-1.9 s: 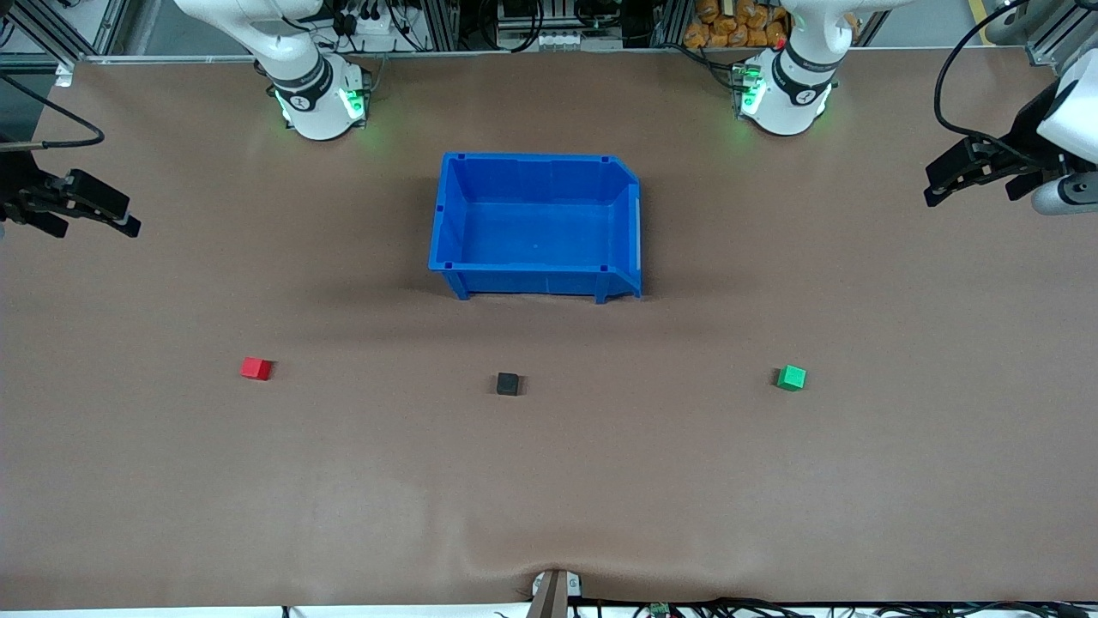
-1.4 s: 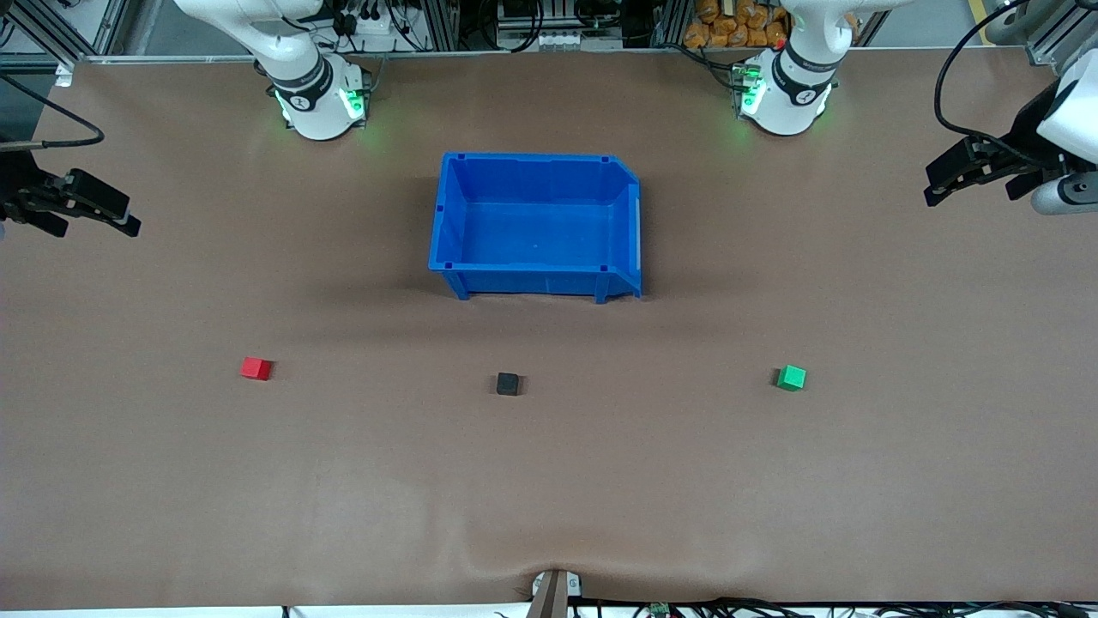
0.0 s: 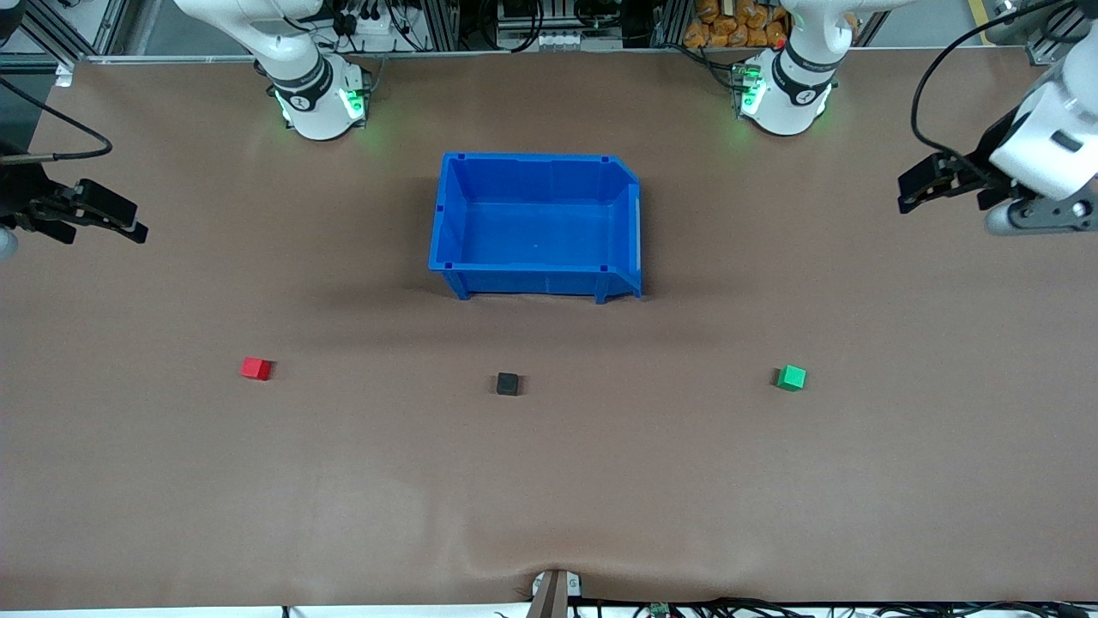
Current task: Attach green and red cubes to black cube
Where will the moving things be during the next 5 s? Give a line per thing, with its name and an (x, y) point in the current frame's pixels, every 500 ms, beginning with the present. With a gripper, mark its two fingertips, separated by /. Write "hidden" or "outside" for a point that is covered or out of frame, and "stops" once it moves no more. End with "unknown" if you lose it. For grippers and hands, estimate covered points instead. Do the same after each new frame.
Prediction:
green cube: (791, 378) (791, 378) (791, 378) (791, 378) (791, 378) (791, 378) (791, 378) (791, 378) hidden hidden (693, 383)
robot's left gripper: (908, 212)/(982, 207) (860, 248)/(928, 248) (815, 303)/(875, 306) (785, 342)/(839, 349) (769, 373)/(818, 384) (774, 380)/(817, 394) (778, 382)/(815, 394) (778, 386)/(804, 395) (772, 390)/(791, 394) (755, 405)/(774, 405) (692, 400)/(709, 392)
robot's right gripper: (77, 238)/(143, 237) (78, 238)/(144, 237) (86, 242)/(151, 241) (82, 241)/(147, 241) (59, 262)/(128, 266) (35, 304)/(97, 314) (2, 349)/(51, 368) (12, 384)/(27, 411) (35, 392)/(46, 418) (65, 385)/(96, 385) (131, 392)/(164, 387)

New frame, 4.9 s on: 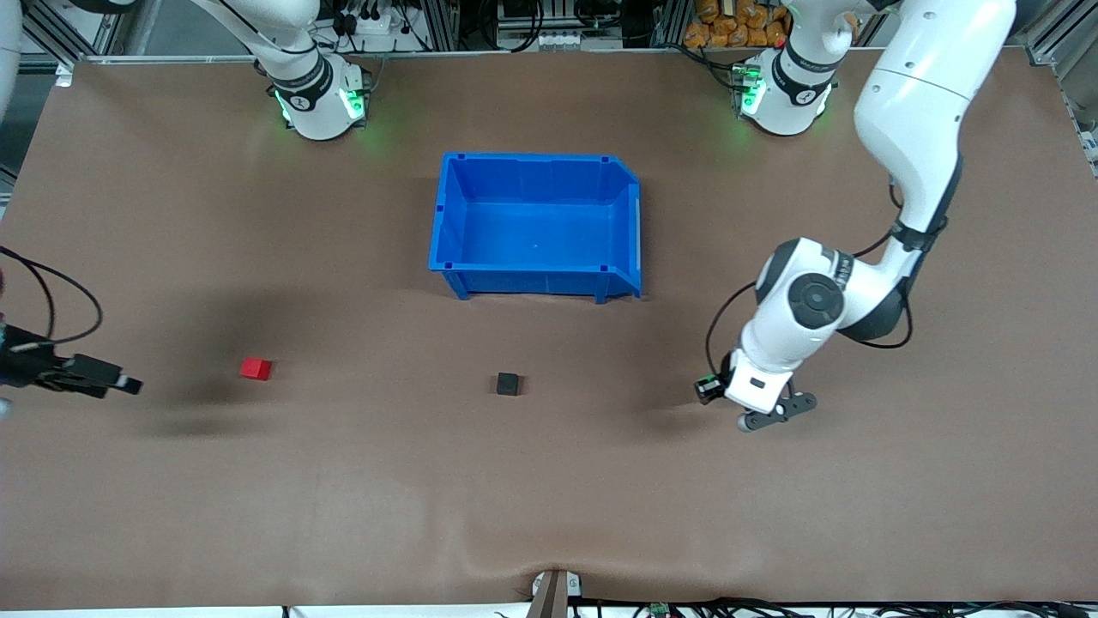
green cube: (710, 385) (640, 380) (584, 385) (553, 385) (534, 384) (529, 382) (525, 381) (528, 384) (543, 376) stops
red cube: (256, 369) (256, 369) (256, 369) (256, 369) (256, 369) (255, 369) (252, 369) (236, 382) (228, 399) (310, 395) (395, 390)
black cube: (508, 383) (508, 383) (508, 383) (508, 383) (508, 383) (507, 382) (506, 381) (509, 384) (526, 378) stops
robot's left gripper: (708, 402)/(726, 396) (647, 395)/(659, 382) (592, 400)/(600, 383) (561, 395)/(565, 377) (544, 393)/(548, 375) (541, 390)/(543, 373) (536, 388)/(537, 370) (540, 392)/(540, 374) (556, 382)/(555, 364) (558, 378)/(558, 358) (568, 382)/(579, 335)
robot's right gripper: (108, 393)/(140, 389) (175, 379)/(220, 381) (208, 365)/(251, 372) (236, 363)/(277, 373) (239, 362)/(280, 371) (243, 364)/(271, 368) (245, 367)/(263, 368) (225, 384)/(245, 379) (215, 403)/(234, 391) (291, 414)/(305, 398) (386, 402)/(390, 382)

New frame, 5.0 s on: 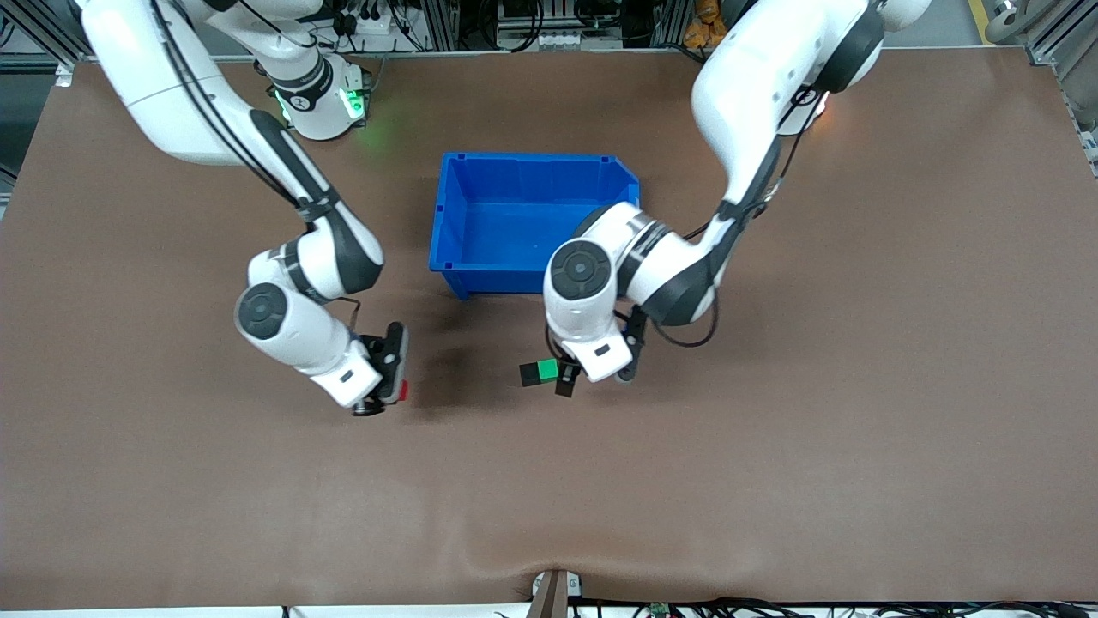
red cube: (398, 390) (447, 390) (474, 385) (492, 384) (506, 382) (510, 379) hidden (510, 376) stops
robot's left gripper: (570, 381)/(581, 335) (645, 357)/(675, 309) (757, 306)/(809, 264) (882, 275)/(945, 239) (966, 225)/(1033, 192) (940, 200)/(1007, 173) (942, 180)/(1017, 165) (948, 171)/(1024, 157) (955, 172)/(1033, 158) stops
robot's right gripper: (389, 401)/(392, 382) (449, 400)/(446, 382) (474, 392)/(473, 373) (484, 399)/(484, 380) (505, 389)/(506, 370) (500, 396)/(502, 357) (456, 406)/(466, 359) (371, 428)/(398, 382) (298, 435)/(346, 399) (246, 410)/(303, 388) (206, 351)/(269, 339)

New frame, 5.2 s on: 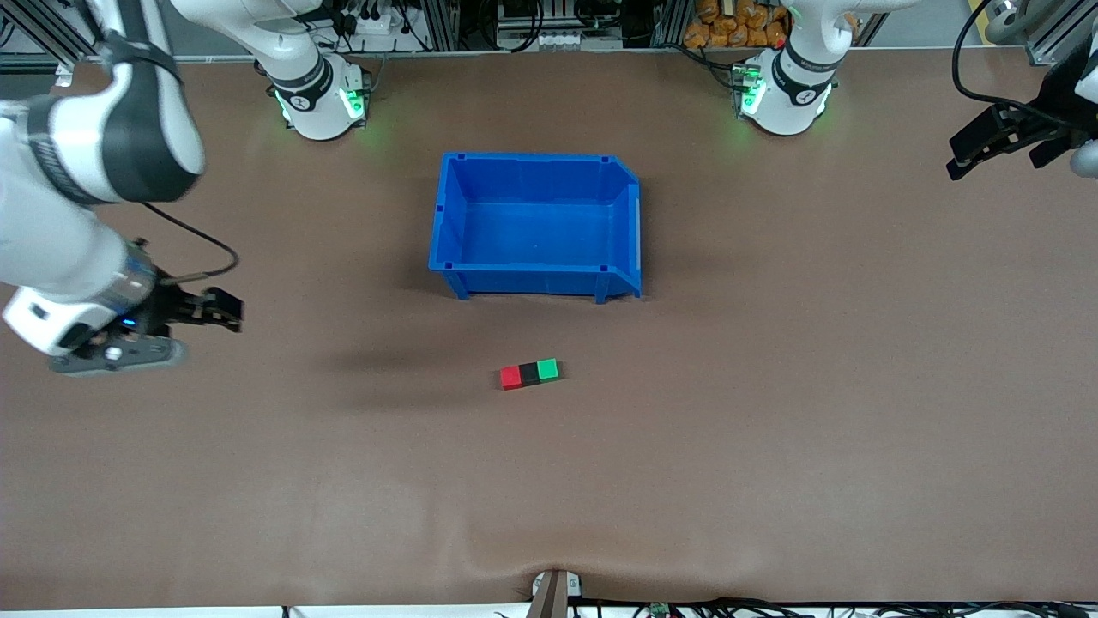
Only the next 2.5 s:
robot's right gripper: (172, 335)/(236, 326) (85, 269)/(151, 269) (61, 209)/(125, 209) (69, 204)/(134, 202) (46, 212)/(115, 208) (45, 213)/(113, 210)

